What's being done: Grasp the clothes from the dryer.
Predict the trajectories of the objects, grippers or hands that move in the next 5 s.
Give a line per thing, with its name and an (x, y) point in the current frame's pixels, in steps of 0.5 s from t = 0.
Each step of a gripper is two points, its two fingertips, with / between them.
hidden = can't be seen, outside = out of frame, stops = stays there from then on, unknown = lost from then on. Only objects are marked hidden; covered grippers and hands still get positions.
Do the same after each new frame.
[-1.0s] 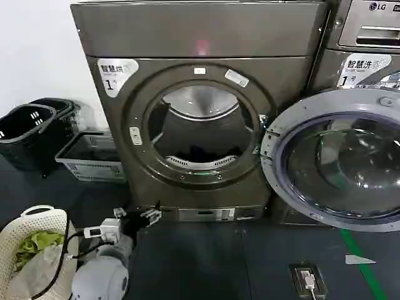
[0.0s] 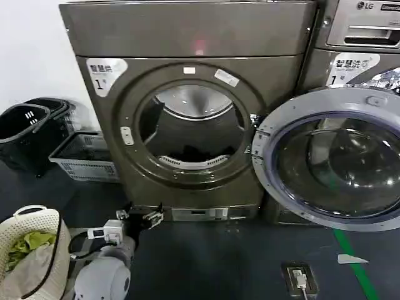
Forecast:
dark navy garment: (192, 155) (179, 156) (171, 156) (169, 159) (167, 166) (166, 173) (164, 182) (162, 195) (160, 207) (157, 218) (156, 216)
robot gripper: (131, 203)/(161, 203) (131, 204)/(161, 204) (132, 204)/(162, 204) (133, 202)/(162, 204) (132, 202)/(162, 203) (131, 201)/(161, 202) (130, 201)/(160, 202) (130, 201)/(160, 202) (129, 201)/(159, 202) (132, 199)/(160, 199) (144, 193)/(165, 195)

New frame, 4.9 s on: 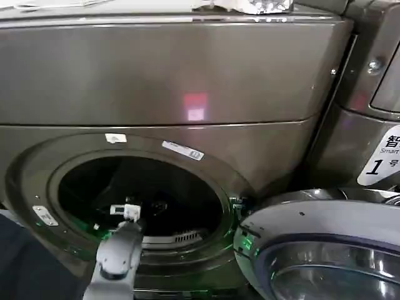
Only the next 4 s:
dark navy garment: (156, 216) (156, 216) (156, 216) (156, 216) (156, 216) (157, 216) (160, 211) (161, 203) (162, 195)
robot gripper: (141, 193)/(164, 193) (156, 193)/(169, 207) (152, 201)/(155, 221) (153, 202)/(150, 221) (153, 204)/(148, 221) (151, 211)/(150, 214) (157, 197)/(157, 201) (155, 185)/(156, 188) (152, 174)/(155, 175)

